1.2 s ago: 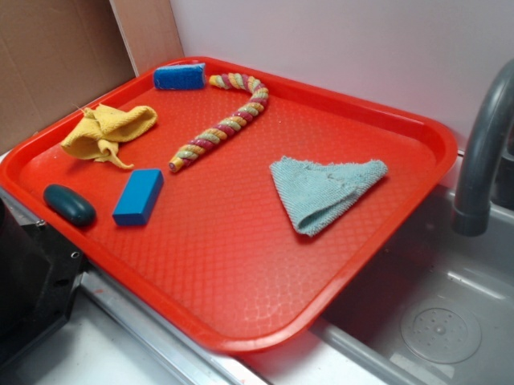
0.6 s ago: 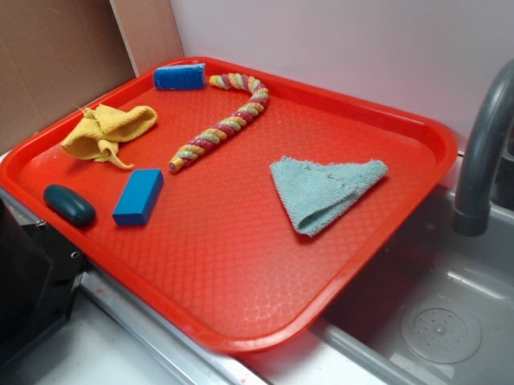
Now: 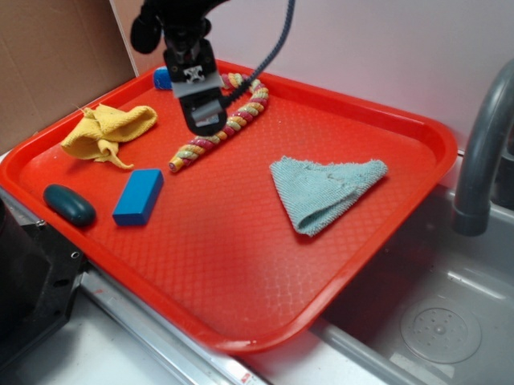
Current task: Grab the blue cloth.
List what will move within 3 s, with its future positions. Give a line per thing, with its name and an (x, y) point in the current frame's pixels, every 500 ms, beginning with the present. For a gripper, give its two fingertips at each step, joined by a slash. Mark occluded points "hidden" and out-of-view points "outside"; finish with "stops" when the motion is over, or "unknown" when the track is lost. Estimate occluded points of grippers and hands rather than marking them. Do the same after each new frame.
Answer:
light blue cloth: (323, 191) (323, 191) (323, 191) (323, 191) (324, 191) (326, 185) (325, 158)
robot's right gripper: (200, 64)/(215, 110) (191, 98)/(210, 136) (271, 157)/(315, 190) (290, 189)/(345, 221) (269, 211)/(317, 248) (291, 218)/(316, 241) (276, 190)/(285, 203)

